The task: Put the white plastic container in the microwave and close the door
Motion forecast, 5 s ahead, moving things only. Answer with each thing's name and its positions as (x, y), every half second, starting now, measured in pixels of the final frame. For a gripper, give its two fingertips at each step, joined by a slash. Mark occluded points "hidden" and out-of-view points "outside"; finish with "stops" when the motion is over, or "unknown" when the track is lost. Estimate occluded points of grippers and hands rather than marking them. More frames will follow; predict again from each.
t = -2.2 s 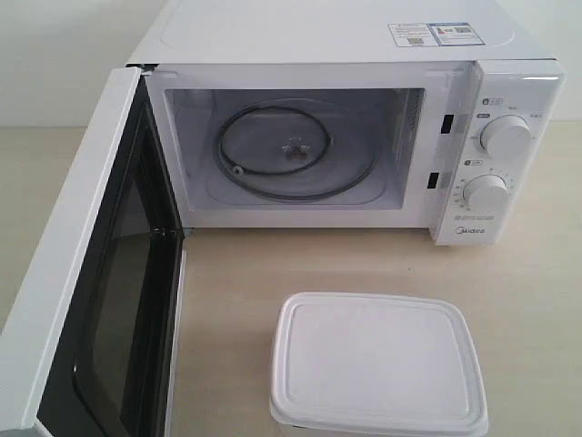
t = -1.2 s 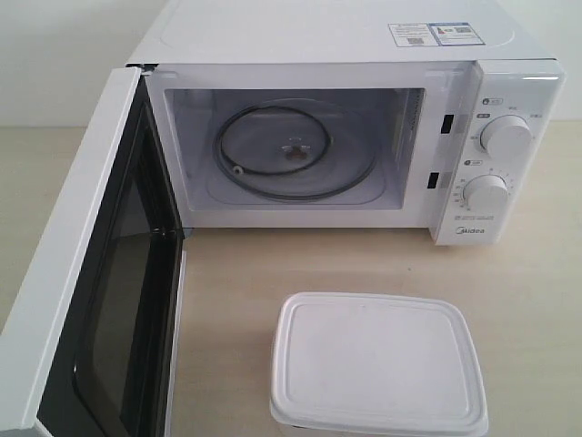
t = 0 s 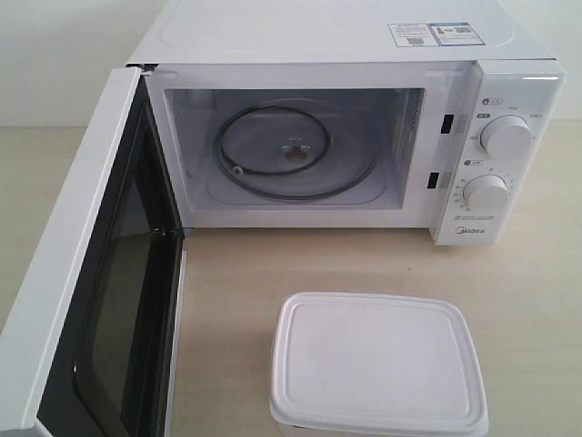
robot's right gripper: outside outside outside outside outside outside outside outside outside (559, 176)/(559, 176) (463, 264)/(463, 264)

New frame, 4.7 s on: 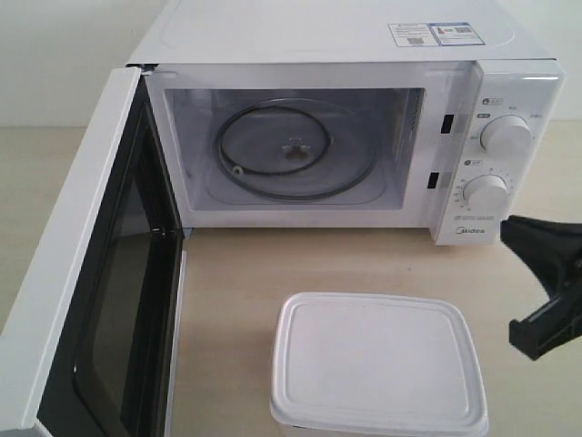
white plastic container: (377, 369) (377, 369) (377, 369) (377, 369) (377, 367) (369, 338) (361, 309) (355, 288) stops
robot's right gripper: (507, 227)/(507, 227) (432, 298)/(432, 298) (401, 388)/(401, 388) (397, 414)/(397, 414) outside (406, 392)/(407, 392) (442, 307)/(442, 307) (433, 264)/(433, 264) (455, 279)/(455, 279) (433, 301)/(433, 301) (421, 286)/(443, 317)

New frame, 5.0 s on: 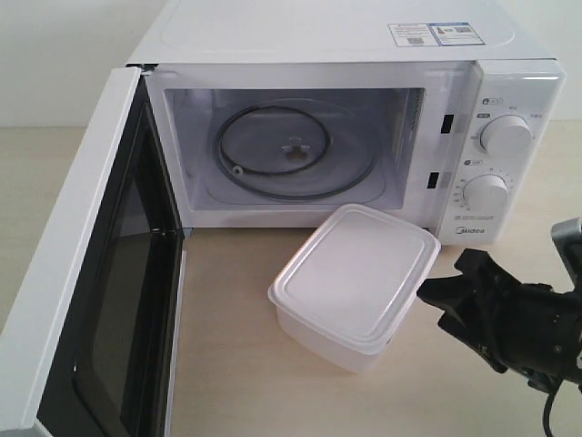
white plastic container: (352, 288) (352, 288) (352, 288) (352, 288) (352, 288) (352, 288) (352, 288) (351, 288) (337, 291) (334, 276) (336, 253)
robot's right gripper: (421, 287)/(443, 318) (405, 267)/(427, 298) (410, 271)/(434, 303) (399, 272)/(421, 302) (408, 279)/(421, 296) (400, 274)/(429, 307) (396, 275)/(422, 310) (387, 274)/(410, 308) (394, 287)/(399, 294) (384, 267)/(389, 273) (405, 261)/(409, 268)

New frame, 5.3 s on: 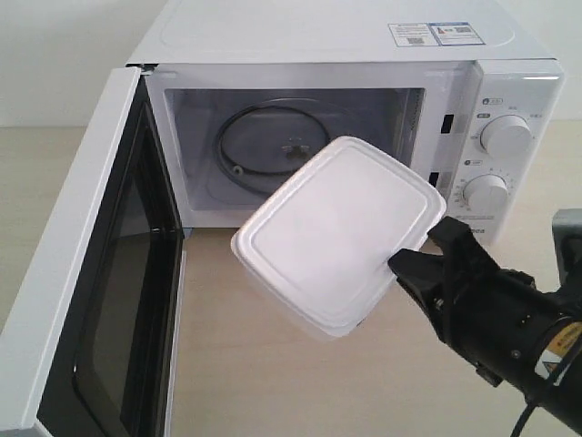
white plastic container: (337, 239) (293, 215) (277, 188) (307, 154) (290, 146) (290, 142) (294, 155) stops
robot's right gripper: (395, 259)/(399, 267) (340, 239)/(344, 247) (307, 208)/(309, 216) (329, 176)/(331, 184) (312, 161)/(313, 169) (311, 154)/(313, 162) (319, 136)/(325, 169) (319, 133)/(325, 165) (321, 157)/(336, 184) (263, 204)/(263, 204) (258, 206)/(258, 206)

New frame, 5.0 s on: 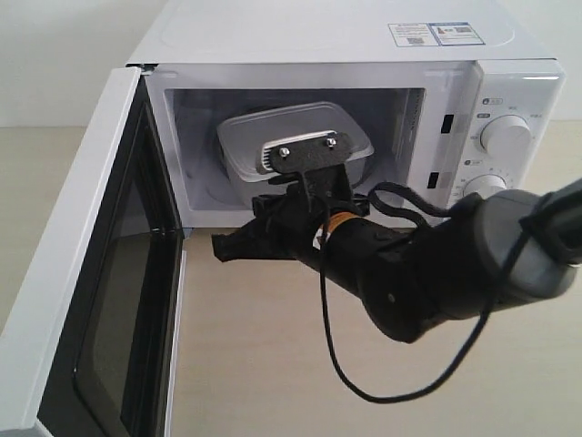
white plastic container: (294, 155) (296, 151) (298, 146) stops
robot's right gripper: (258, 206)/(258, 206) (267, 183)/(267, 183) (277, 170)/(277, 170) (289, 173)/(289, 173) (389, 206)/(389, 206) (553, 186)/(553, 186) outside outside stops

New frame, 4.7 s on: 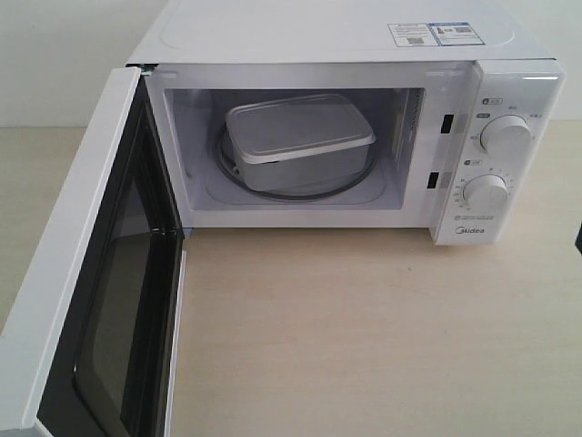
microwave door: (107, 284) (107, 284) (107, 284) (107, 284) (107, 284) (107, 284) (117, 286) (164, 278) (240, 253) (306, 228) (314, 201)
robot's left gripper: outside outside outside outside outside outside (11, 242)/(14, 243) (119, 267)/(122, 269) (214, 201)/(217, 202) (236, 167)/(239, 169) (238, 152)/(241, 153)

